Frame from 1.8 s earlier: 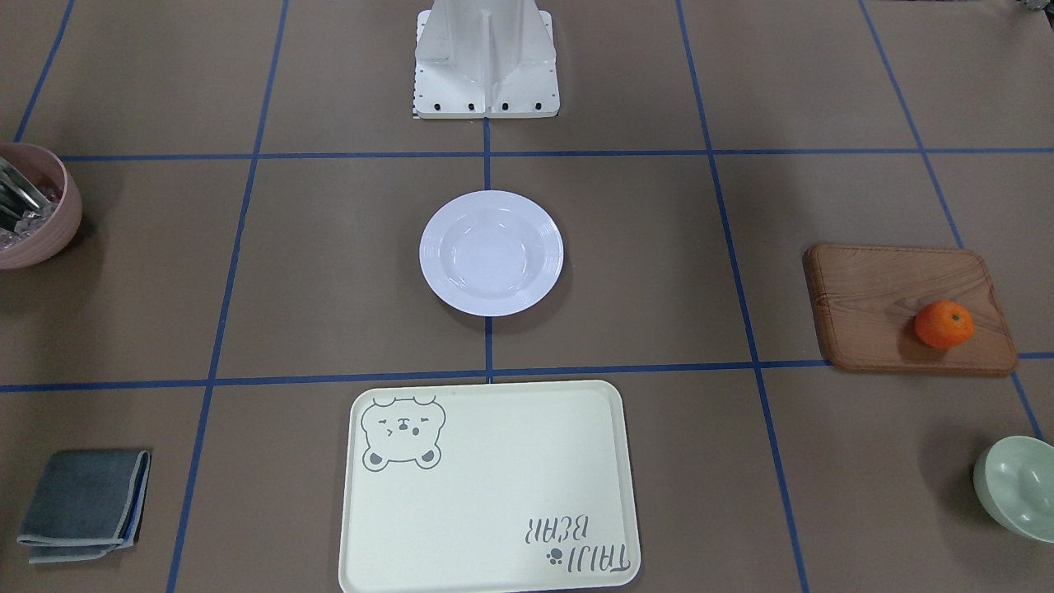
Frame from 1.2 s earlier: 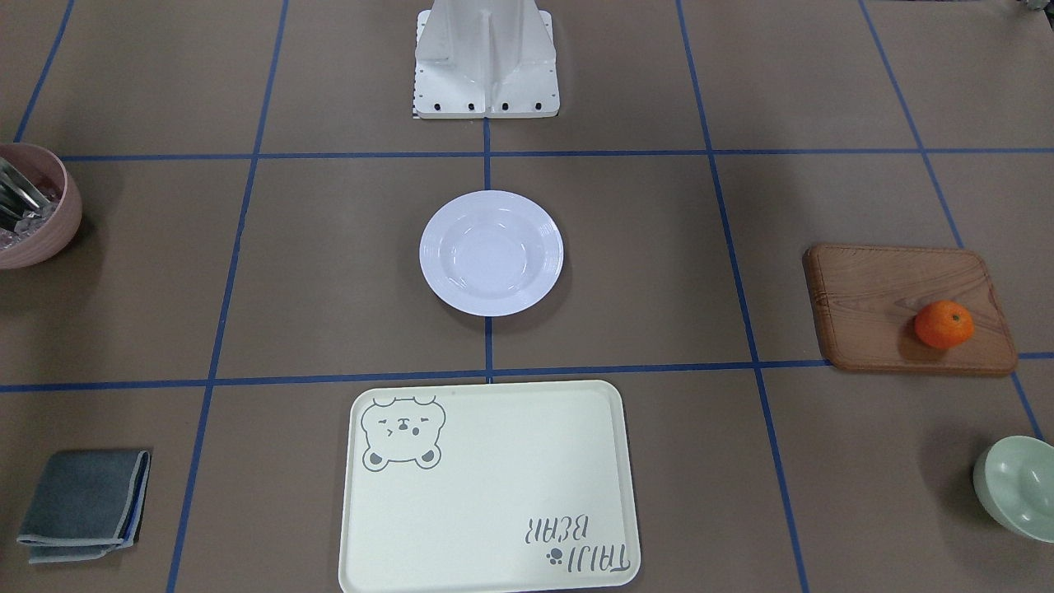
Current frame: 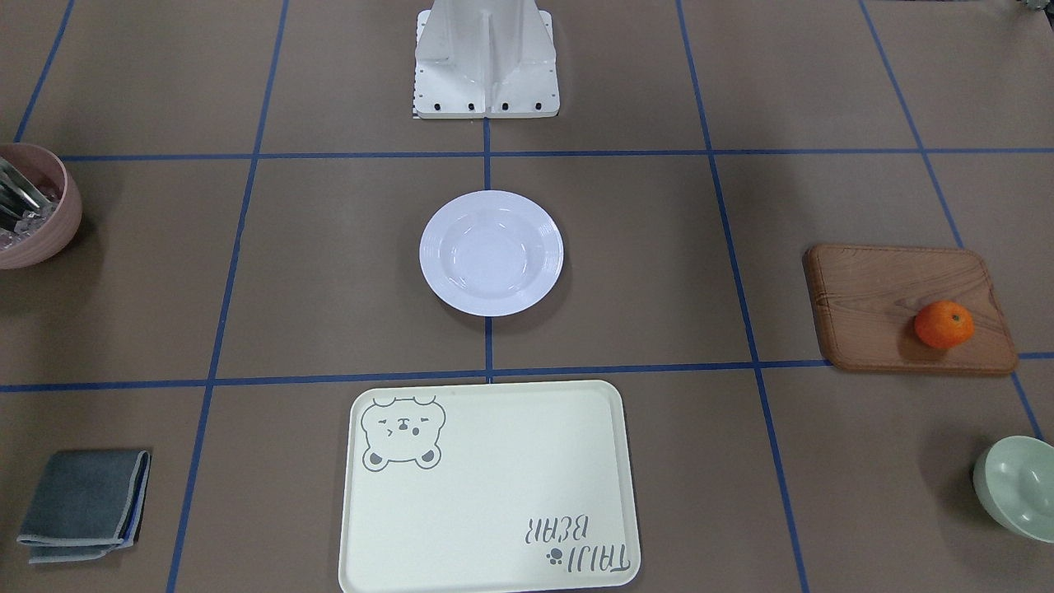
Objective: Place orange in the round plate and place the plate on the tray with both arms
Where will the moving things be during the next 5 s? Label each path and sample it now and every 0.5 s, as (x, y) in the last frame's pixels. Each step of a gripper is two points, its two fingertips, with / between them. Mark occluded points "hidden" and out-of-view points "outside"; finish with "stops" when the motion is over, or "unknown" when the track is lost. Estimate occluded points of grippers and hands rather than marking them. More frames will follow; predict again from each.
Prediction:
orange: (944, 324) (944, 324) (944, 324) (944, 324) (944, 324) (944, 324) (944, 324) (944, 324) (941, 327) (938, 329) (813, 301)
robot's left gripper: outside outside outside outside/(1007, 272) (1018, 326)/(953, 315) (990, 326)/(929, 314) (991, 325)/(931, 314) (986, 329)/(927, 319) (974, 333)/(915, 322) (960, 335)/(916, 327) (910, 327)/(865, 320)

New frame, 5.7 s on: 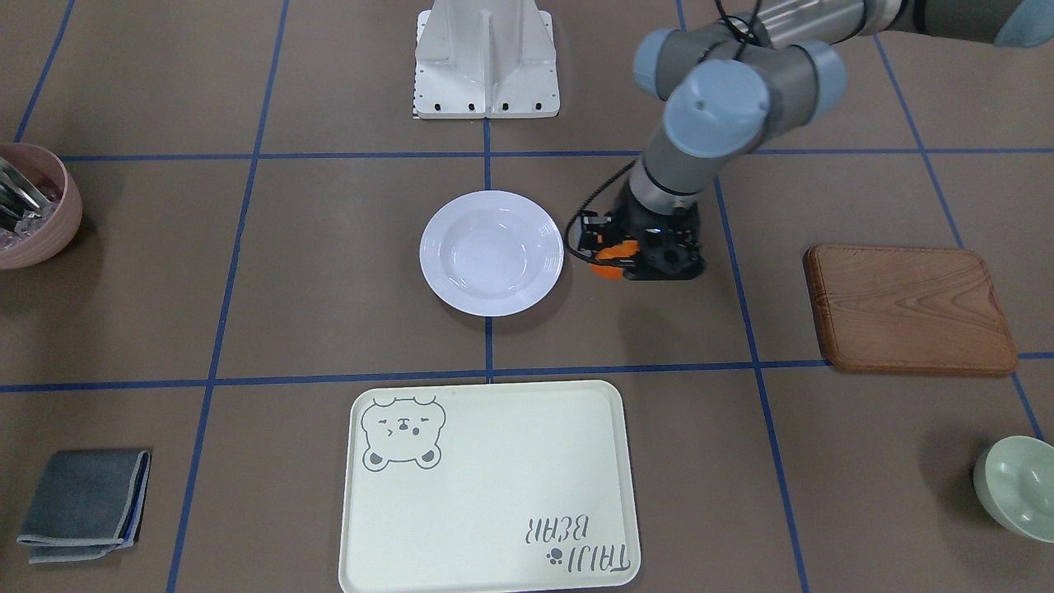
orange: (614, 257) (538, 254) (487, 253) stops
robot's left gripper: (638, 257)/(593, 257) (541, 239)/(497, 240) (512, 254)/(469, 255) (520, 247)/(466, 249) (562, 246)/(500, 245) (686, 290)/(620, 284) (871, 317)/(800, 305) (979, 323)/(905, 312) (988, 323)/(914, 312) stops
robot's right gripper: outside outside outside outside outside outside (209, 257)/(148, 282) (366, 232)/(317, 251) (403, 242)/(367, 263) (420, 229)/(392, 251) (433, 219)/(408, 241)

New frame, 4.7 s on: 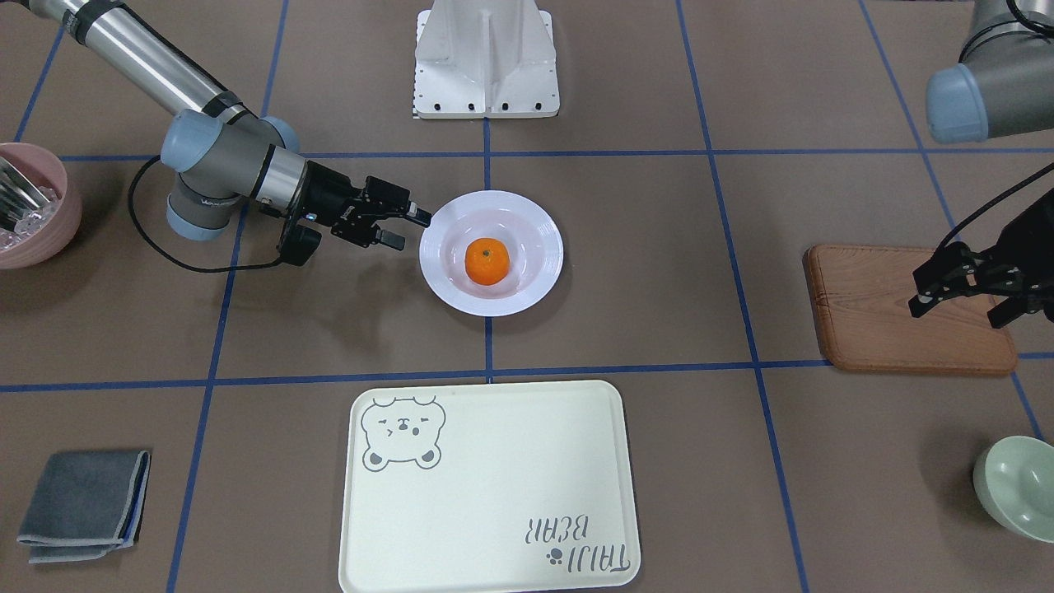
orange: (486, 260) (486, 260) (486, 260) (490, 261) (497, 262) (504, 263) (510, 264) (509, 276) (508, 288) (501, 325) (484, 399)
round white plate: (491, 252) (491, 252) (491, 252) (495, 253) (502, 254) (509, 255) (512, 256) (512, 268) (512, 280) (506, 318) (493, 394)
robot's left gripper: (989, 321)/(915, 310) (992, 319)/(918, 308) (992, 310)/(917, 299) (992, 308)/(917, 298) (994, 308)/(918, 297) (995, 306)/(919, 295) (996, 305)/(920, 295) (997, 305)/(921, 295) (998, 302)/(921, 292) (1010, 297)/(931, 286) (1041, 287)/(960, 276)
robot's right gripper: (428, 222)/(402, 244) (437, 219)/(412, 240) (444, 221)/(420, 241) (451, 227)/(428, 245) (457, 230)/(436, 247) (455, 237)/(448, 243) (456, 237)/(455, 238) (461, 232)/(460, 233) (459, 233)/(458, 234) (452, 279)/(451, 279) (454, 343)/(454, 344)

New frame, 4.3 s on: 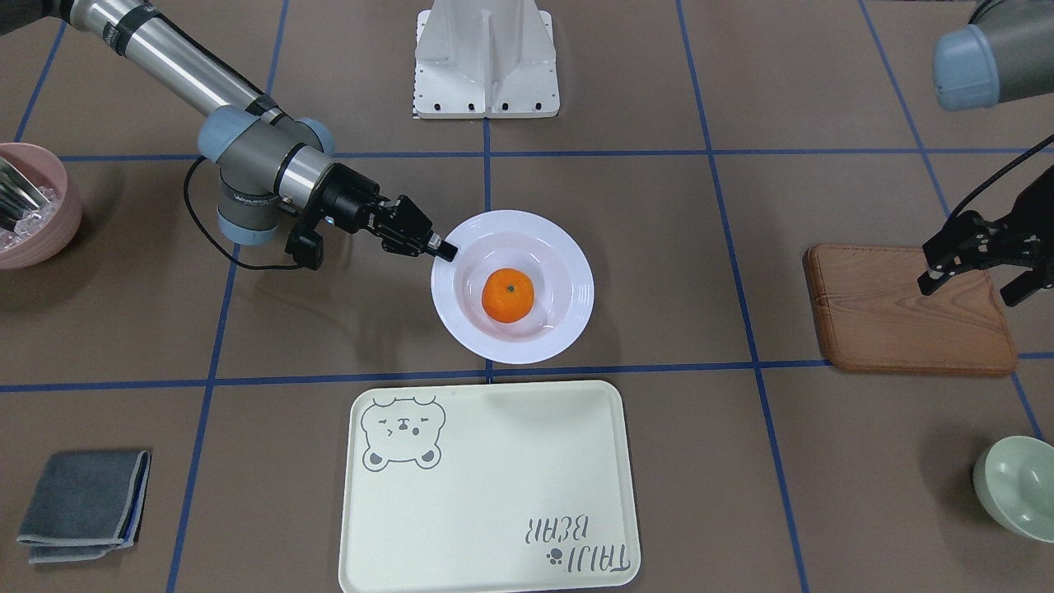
orange: (507, 295) (491, 369) (474, 443) (467, 483) (470, 490) (472, 488) (474, 480) stops
round white plate: (512, 287) (498, 363) (484, 439) (479, 480) (483, 488) stops
robot's left gripper: (1003, 299)/(925, 288) (1032, 294)/(951, 283) (1047, 276)/(965, 265) (1048, 267)/(965, 255) (1049, 266)/(967, 255) (1050, 266)/(967, 255) (1049, 267)/(967, 255) (1050, 267)/(968, 256) outside/(973, 257) outside/(1040, 262) outside
robot's right gripper: (454, 255)/(454, 256) (455, 317)/(454, 317) (456, 380)/(455, 379) (456, 419)/(455, 418) (461, 421)/(460, 420) (466, 415)/(465, 413) (477, 353)/(466, 347) (455, 299)/(426, 305) (358, 337)/(307, 351) (80, 357)/(4, 382) outside

